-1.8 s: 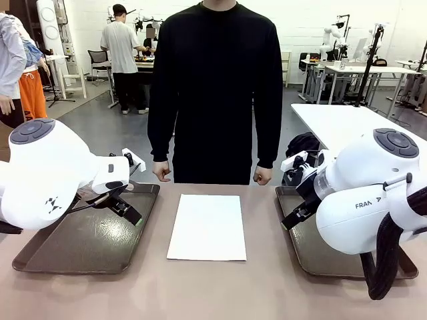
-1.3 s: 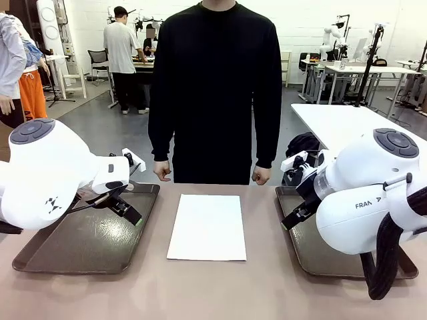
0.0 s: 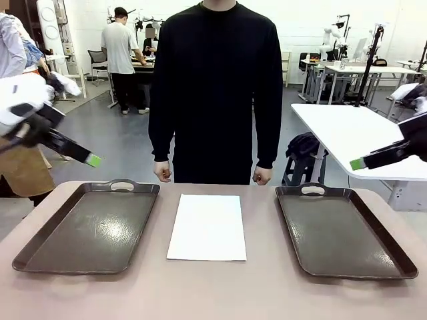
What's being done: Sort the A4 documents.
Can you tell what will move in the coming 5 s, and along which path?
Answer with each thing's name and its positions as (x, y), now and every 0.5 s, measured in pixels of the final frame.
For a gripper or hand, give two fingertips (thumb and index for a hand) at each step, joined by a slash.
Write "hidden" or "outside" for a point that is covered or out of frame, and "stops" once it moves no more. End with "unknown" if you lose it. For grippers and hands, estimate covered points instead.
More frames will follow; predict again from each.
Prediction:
white A4 sheet: (208, 227) (208, 227) (208, 227) (208, 227) (208, 227) (208, 227) (208, 227) (208, 227) (209, 224) (209, 214) (210, 204)
hand on the left: (170, 181)/(165, 177) (170, 181)/(165, 177) (170, 180)/(165, 177) (170, 180)/(165, 177) (170, 180)/(165, 177) (168, 178)/(163, 175) (169, 174)/(166, 176) (179, 179)/(176, 188) (185, 185)/(179, 197) (185, 182)/(180, 191) (185, 179)/(180, 185)
hand on the right: (254, 181)/(259, 181) (254, 181)/(259, 181) (253, 180)/(258, 180) (253, 180)/(258, 180) (253, 180)/(258, 180) (253, 176)/(257, 178) (250, 175)/(253, 179) (243, 185)/(246, 191) (240, 187)/(242, 197) (241, 183)/(243, 195) (242, 178)/(245, 194)
robot's left gripper: (92, 161)/(72, 148) (73, 164)/(56, 151) (79, 162)/(60, 152) stops

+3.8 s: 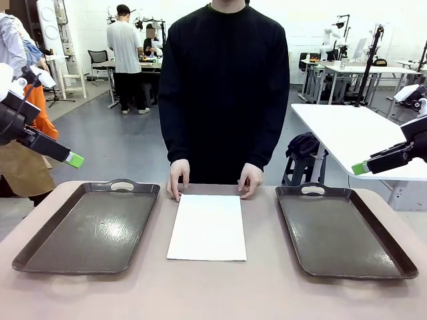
white A4 sheet: (208, 227) (209, 218) (210, 208) (211, 199) (206, 169) (204, 151) (207, 150) (206, 145) (206, 141) (194, 141) (186, 137)
hand on the left: (185, 187)/(179, 200) (185, 184)/(179, 194) (185, 180)/(180, 187) (185, 177)/(181, 181) (185, 160)/(179, 165) (186, 149)/(178, 155) (187, 148)/(180, 153) (186, 144)/(185, 150) (185, 140)/(190, 146) (174, 140)/(179, 147) (166, 138)/(172, 145)
hand on the right: (240, 189)/(242, 197) (241, 185)/(243, 196) (242, 180)/(244, 194) (243, 175)/(246, 193) (234, 160)/(236, 170) (229, 150)/(232, 157) (231, 150)/(235, 157) (232, 145)/(230, 152) (233, 140)/(225, 147) (291, 163)/(303, 173) (313, 174)/(335, 184)

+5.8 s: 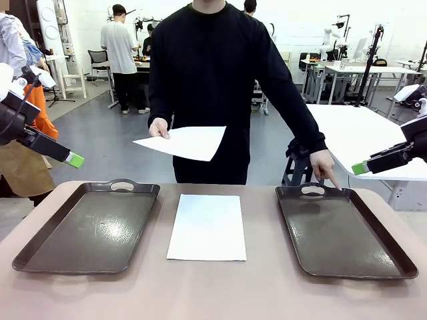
white A4 sheet: (186, 141) (198, 153) (205, 159) (203, 157) (204, 157) (206, 157) (206, 157) (206, 156) (206, 157) (208, 164) (210, 172)
hand on the left: (168, 138)/(164, 143) (177, 147)/(169, 151) (182, 151)/(173, 154) (181, 150)/(172, 153) (182, 149)/(172, 153) (183, 149)/(174, 153) (183, 150)/(174, 153) (183, 149)/(174, 153) (183, 150)/(173, 153) (180, 163)/(172, 164) (177, 175)/(170, 174)
robot's right gripper: (371, 160)/(354, 170) (332, 185)/(316, 181) (287, 184)/(274, 165) (249, 181)/(242, 156) (230, 177)/(224, 152) (228, 170)/(223, 145) (219, 167)/(216, 151) (220, 157)/(219, 152) (220, 156)/(220, 156) stops

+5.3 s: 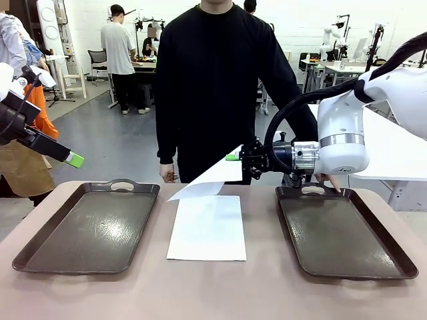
white A4 sheet: (211, 177) (246, 186) (281, 195) (313, 204) (330, 210) (340, 221) (340, 227) (340, 231) (343, 231) (342, 232) (339, 231)
robot's right gripper: (220, 156)/(220, 156) (227, 151)/(227, 151) (295, 155)/(295, 155) (312, 187)/(312, 187) (334, 195)/(334, 195) (347, 204)/(347, 204) (353, 212)/(353, 212) (350, 222)/(349, 222) (355, 224)/(355, 223) (354, 223)/(354, 223) (352, 220)/(352, 220)

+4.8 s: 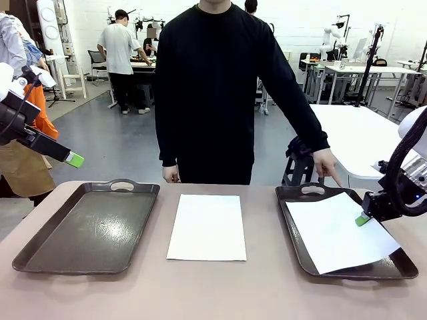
hand on the right: (321, 176)/(342, 187) (321, 176)/(342, 187) (321, 176)/(342, 187) (318, 173)/(335, 179) (289, 173)/(296, 172) (251, 180)/(255, 178) stops
robot's right gripper: (353, 223)/(353, 223) (349, 219)/(349, 219) (351, 223)/(344, 219) (365, 228)/(347, 219) (375, 229)/(351, 221) (378, 227)/(353, 220) (378, 228)/(353, 220) (378, 228)/(353, 220) (378, 226)/(354, 219) (372, 176)/(356, 176) (375, 158)/(376, 163)

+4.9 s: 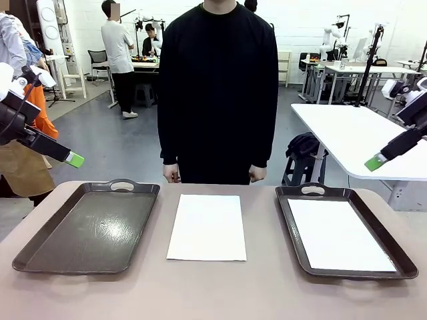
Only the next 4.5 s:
white A4 sheet: (208, 227) (208, 227) (208, 227) (208, 227) (208, 227) (208, 227) (208, 226) (208, 223) (206, 161) (206, 165)
hand on the left: (179, 181)/(174, 182) (180, 181)/(175, 181) (181, 181)/(174, 184) (181, 182)/(174, 188) (181, 183)/(173, 191) (185, 189)/(177, 198) (189, 189)/(182, 193) (185, 184)/(181, 187) (183, 151)/(177, 157) (181, 151)/(175, 155)
hand on the right: (250, 181)/(254, 179) (251, 181)/(255, 179) (248, 181)/(253, 183) (244, 181)/(250, 188) (240, 182)/(248, 194) (232, 186)/(241, 201) (232, 186)/(239, 201) (238, 183)/(240, 193) (232, 159)/(236, 167) (229, 157)/(236, 161)
robot's right gripper: (372, 164)/(371, 167) (379, 139)/(381, 144) (377, 143)/(377, 147) stops

